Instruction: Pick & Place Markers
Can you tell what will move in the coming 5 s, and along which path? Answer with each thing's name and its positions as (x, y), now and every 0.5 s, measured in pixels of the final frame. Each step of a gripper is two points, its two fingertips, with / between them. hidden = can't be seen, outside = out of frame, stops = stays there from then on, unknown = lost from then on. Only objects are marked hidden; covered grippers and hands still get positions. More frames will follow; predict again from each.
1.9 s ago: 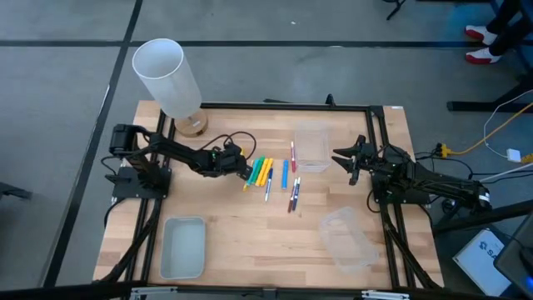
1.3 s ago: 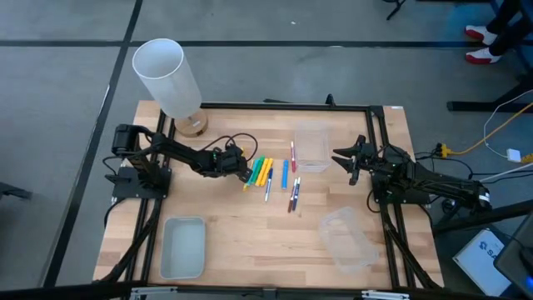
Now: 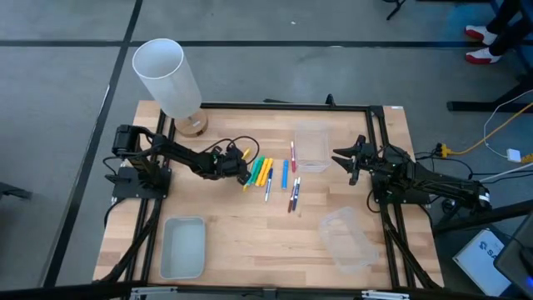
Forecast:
thin yellow marker: (239, 161) (241, 158) (243, 156) (243, 160) (242, 170) (235, 192) (224, 213) (213, 230) (202, 241) (193, 245) (189, 243)
robot's left gripper: (239, 162)/(240, 163) (242, 159)/(243, 160) (244, 156)/(245, 157) (244, 160)/(245, 161) (243, 170)/(244, 172) (238, 191)/(238, 193) (224, 216)/(223, 218) (214, 231)/(214, 232) (201, 245)/(200, 247) (192, 246)/(191, 247) (190, 241)/(189, 243)

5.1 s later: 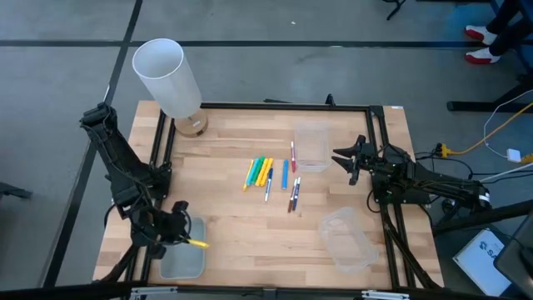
thin yellow marker: (189, 242) (188, 241) (180, 245) (176, 245) (177, 244) (181, 246) (184, 248) (186, 249) (188, 250) (193, 255) (193, 255)
robot's left gripper: (190, 240)/(189, 242) (187, 241)/(187, 243) (181, 247)/(181, 248) (175, 245)/(176, 246) (178, 243)/(179, 244) (182, 246)/(183, 247) (185, 248)/(186, 248) (187, 249)/(188, 249) (190, 247)/(191, 247) (188, 250)/(192, 251) (187, 251)/(190, 253)

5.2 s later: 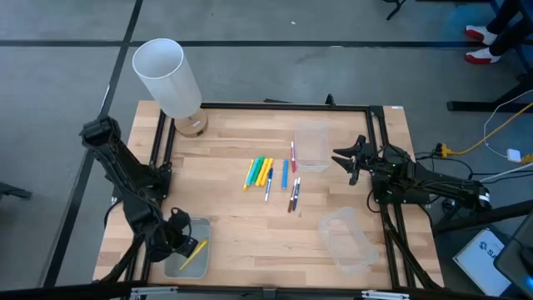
robot's left gripper: (188, 248)/(192, 250) (199, 237)/(201, 239) (207, 215)/(208, 218) (215, 194)/(217, 197) (223, 177)/(226, 180) (234, 163)/(237, 167) (244, 159)/(247, 163) (248, 163)/(251, 167) (258, 166)/(262, 170) (258, 167)/(263, 172) (251, 169)/(257, 173)

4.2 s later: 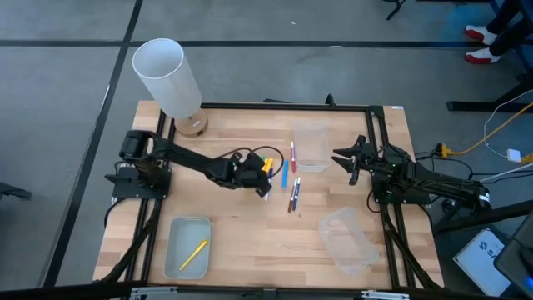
teal marker: hidden hidden hidden hidden hidden hidden hidden hidden (257, 162) (266, 163) (276, 165)
robot's left gripper: (258, 168)/(263, 173) (255, 167)/(260, 172) (251, 168)/(256, 173) (250, 168)/(255, 172) (248, 169)/(252, 172) (249, 168)/(252, 170) (250, 169)/(252, 171) (254, 164)/(256, 167) (257, 160)/(259, 163) (271, 159)/(273, 163) (277, 164)/(278, 167)

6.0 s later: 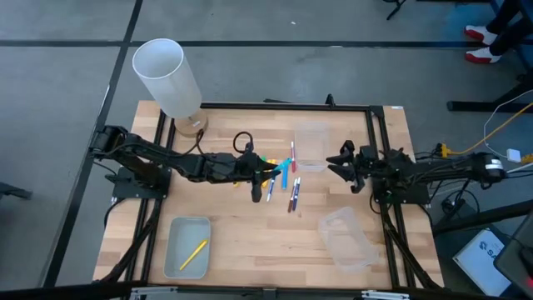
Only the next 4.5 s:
teal marker: (279, 167) (278, 167) (278, 167) (279, 167) (280, 167) (281, 166) (281, 166) (281, 166) (284, 164) (289, 160)
robot's left gripper: (280, 167)/(281, 171) (279, 165)/(280, 169) (279, 165)/(280, 169) (279, 168)/(280, 172) (280, 168)/(281, 171) (282, 167)/(283, 170) (282, 167)/(282, 171) (279, 166)/(281, 171) (275, 163)/(279, 175) (271, 168)/(274, 180)
robot's right gripper: (326, 166)/(325, 160) (306, 170)/(304, 162) (286, 174)/(284, 166) (284, 169)/(282, 156) (284, 165)/(283, 154) (282, 165)/(282, 155) (276, 165)/(275, 159) (276, 165)/(275, 161) (279, 162)/(279, 158) (285, 156)/(286, 153)

